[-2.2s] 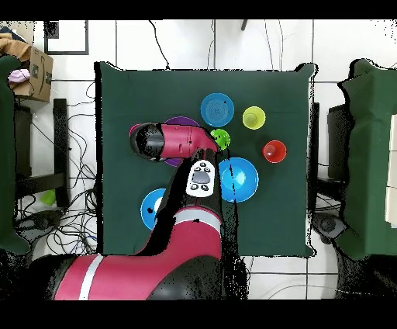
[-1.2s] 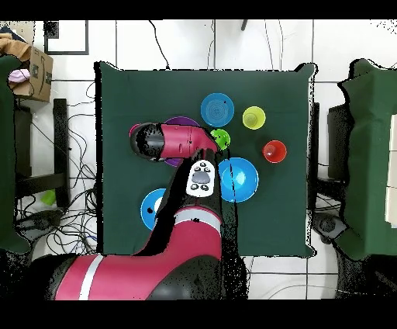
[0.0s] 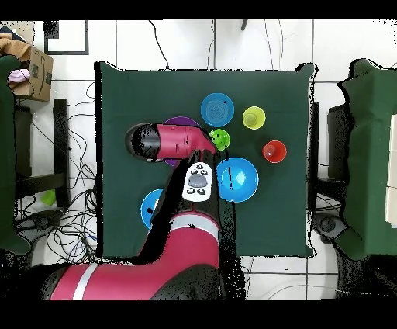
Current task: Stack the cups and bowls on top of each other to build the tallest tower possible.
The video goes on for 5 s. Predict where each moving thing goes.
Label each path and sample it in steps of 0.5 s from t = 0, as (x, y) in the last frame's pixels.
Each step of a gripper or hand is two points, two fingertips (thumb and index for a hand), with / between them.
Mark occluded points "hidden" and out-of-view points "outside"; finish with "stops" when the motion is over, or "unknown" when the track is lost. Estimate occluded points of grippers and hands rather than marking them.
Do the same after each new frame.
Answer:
gripper: (165, 135)/(176, 138) (162, 139)/(174, 142) (172, 149)/(185, 153) (191, 170)/(204, 175) (183, 191)/(195, 195) (176, 199)/(188, 202) (179, 201)/(191, 203) (179, 203)/(191, 205) stops

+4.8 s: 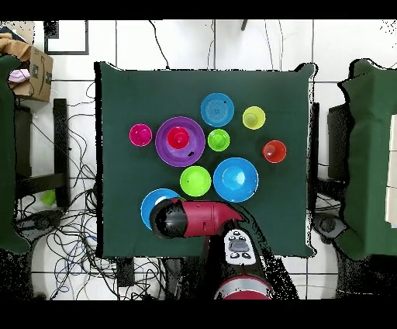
gripper: (179, 204)/(190, 206) (179, 204)/(190, 206) (179, 204)/(190, 206) (178, 204)/(190, 206) (178, 203)/(190, 205) (178, 201)/(190, 202) (176, 199)/(188, 200) (174, 198)/(186, 200) (173, 198)/(185, 200) (170, 201)/(182, 202) (168, 205)/(179, 206)

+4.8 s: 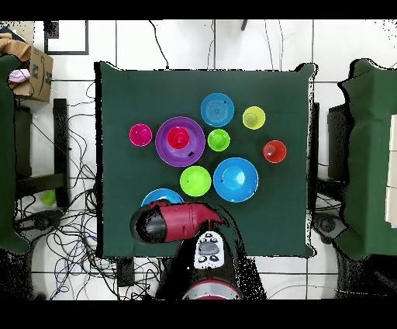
gripper: (168, 205)/(180, 205) (169, 206)/(181, 207) (170, 210)/(181, 211) (169, 212)/(180, 212) (169, 207)/(180, 207) (174, 201)/(185, 202) (179, 200)/(190, 202) (178, 204)/(189, 205) (178, 210)/(188, 211) (178, 210)/(189, 211) (180, 206)/(185, 207)

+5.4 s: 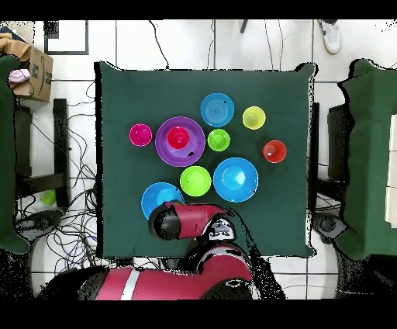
large blue bowl: (163, 204) (159, 204) (148, 210) (145, 211) (148, 202) (147, 192) (148, 179) (149, 173) (146, 170) (147, 163) (146, 156)
human hand: outside outside outside outside (393, 48)/(392, 62) (395, 120)/(395, 135) outside outside outside outside outside
gripper: (181, 205)/(184, 206) (178, 206)/(179, 206) (166, 216)/(166, 216) (165, 216)/(165, 216) (167, 208)/(167, 208) (168, 197)/(168, 197) (169, 184)/(169, 184) (170, 180)/(170, 180) (167, 177)/(167, 177) (169, 171)/(169, 171) (170, 163)/(170, 163)

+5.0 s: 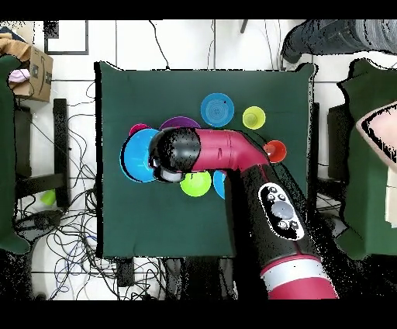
large blue bowl: (146, 156) (150, 146) (152, 133) (151, 122) (140, 121) (137, 124) (145, 125) (160, 125) (174, 125) (180, 123) (178, 115)
gripper: (170, 163)/(170, 163) (172, 157)/(172, 157) (173, 142)/(173, 142) (174, 132)/(174, 132) (163, 132)/(163, 132) (161, 137)/(161, 137) (169, 135)/(169, 135) (185, 136)/(185, 136) (197, 137)/(197, 137) (199, 134)/(199, 134) (195, 127)/(195, 127)

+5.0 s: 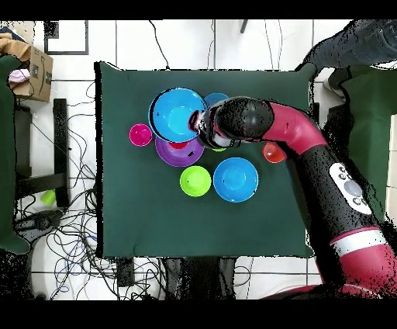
large blue bowl: (178, 115) (176, 115) (174, 115) (174, 113) (173, 111) (171, 116) (171, 124) (176, 125) (177, 126) (177, 125) (172, 128)
gripper: (196, 127)/(196, 127) (193, 127)/(193, 127) (192, 128)/(192, 128) (192, 123)/(192, 123) (190, 122)/(190, 122) (188, 127)/(188, 127) (187, 135)/(187, 135) (192, 135)/(192, 135) (194, 135)/(194, 135) (195, 133)/(195, 133) (191, 135)/(191, 135)

